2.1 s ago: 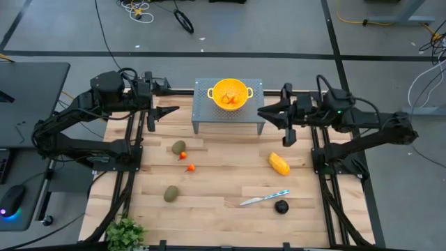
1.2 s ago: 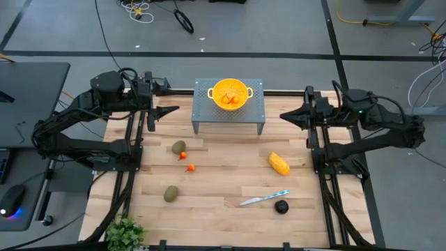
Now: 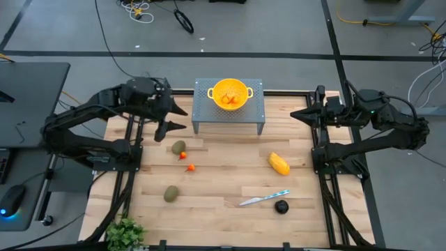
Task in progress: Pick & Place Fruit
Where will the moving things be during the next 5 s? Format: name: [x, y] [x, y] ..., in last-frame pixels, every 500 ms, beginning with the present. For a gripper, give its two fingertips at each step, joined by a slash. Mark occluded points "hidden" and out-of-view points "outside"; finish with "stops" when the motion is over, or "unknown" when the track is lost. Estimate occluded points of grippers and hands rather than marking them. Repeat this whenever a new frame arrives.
robot's left gripper: [188, 116]/[186, 128] [191, 132]/[188, 142] [190, 149]/[187, 158] [192, 162]/[189, 171] [192, 165]/[189, 177] [190, 168]/[187, 182] [192, 158]/[192, 172] [189, 159]/[190, 172] [187, 158]/[190, 170] [190, 162]/[191, 173] [191, 163]/[192, 174]

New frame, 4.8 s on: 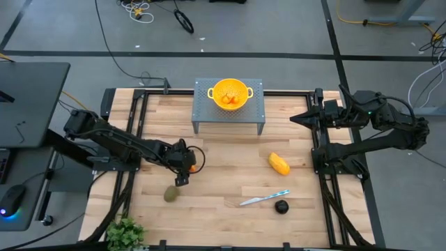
small orange pepper: [192, 168] hidden hidden hidden hidden hidden [201, 161] [208, 154] [215, 143] [215, 136] [212, 117]
robot's left gripper: [190, 161]/[191, 173] [190, 164]/[192, 175] [190, 164]/[192, 175] [191, 163]/[192, 171] [191, 164]/[192, 170] [197, 162]/[197, 168] [200, 159]/[200, 166] [213, 148]/[213, 155] [216, 141]/[216, 148] [215, 132]/[216, 139] [212, 119]/[214, 125]

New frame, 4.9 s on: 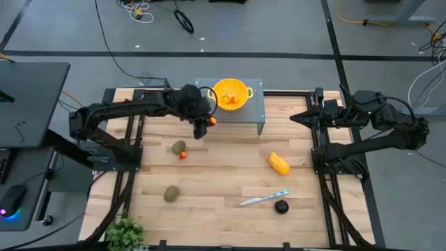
small orange pepper: [212, 121] [211, 101] [208, 80] [211, 79] [220, 80] [226, 76] [232, 68] [231, 75] [229, 82] [228, 81] [230, 93]
robot's left gripper: [213, 120]/[214, 126] [213, 109]/[214, 115] [208, 78]/[210, 85] [209, 78]/[212, 84] [222, 78]/[225, 84] [226, 75]/[228, 81] [234, 65]/[236, 71] [232, 76]/[234, 81] [230, 82]/[232, 87] [228, 79]/[231, 84] [227, 77]/[232, 86]

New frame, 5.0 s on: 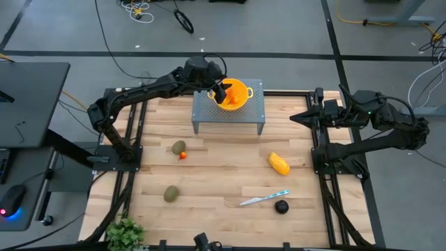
robot's left gripper: [227, 77]/[232, 86] [226, 77]/[233, 88] [226, 76]/[232, 87] [233, 89]/[235, 96] [235, 95]/[235, 97] [222, 88]/[222, 89] [203, 87]/[203, 87] [207, 109]/[207, 109] [209, 125]/[209, 125] [204, 139]/[204, 139] [201, 142]/[201, 142]

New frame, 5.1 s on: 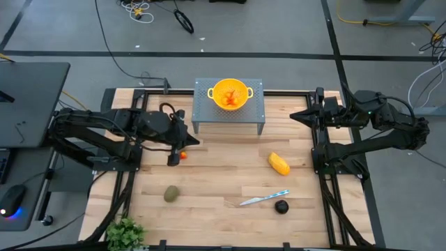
robot's left gripper: [198, 143]/[198, 143] [183, 143]/[183, 143] [172, 138]/[172, 138] [177, 145]/[177, 145] [182, 152]/[182, 152] [184, 153]/[184, 153] [184, 150]/[184, 151] [184, 149]/[184, 150] [184, 149]/[184, 150] [190, 151]/[190, 153] [192, 153]/[192, 157]
robot's right gripper: [290, 116]/[290, 116] [289, 117]/[289, 117] [287, 118]/[287, 118] [283, 119]/[283, 119] [281, 120]/[281, 120] [286, 121]/[286, 121] [291, 124]/[291, 124] [291, 130]/[291, 130] stops

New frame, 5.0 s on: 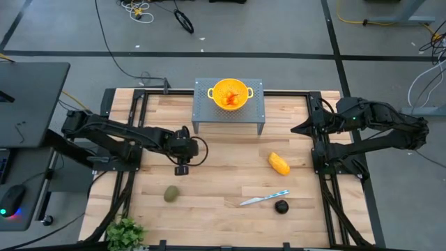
robot's left gripper: [192, 153]/[192, 157] [184, 153]/[186, 161] stops

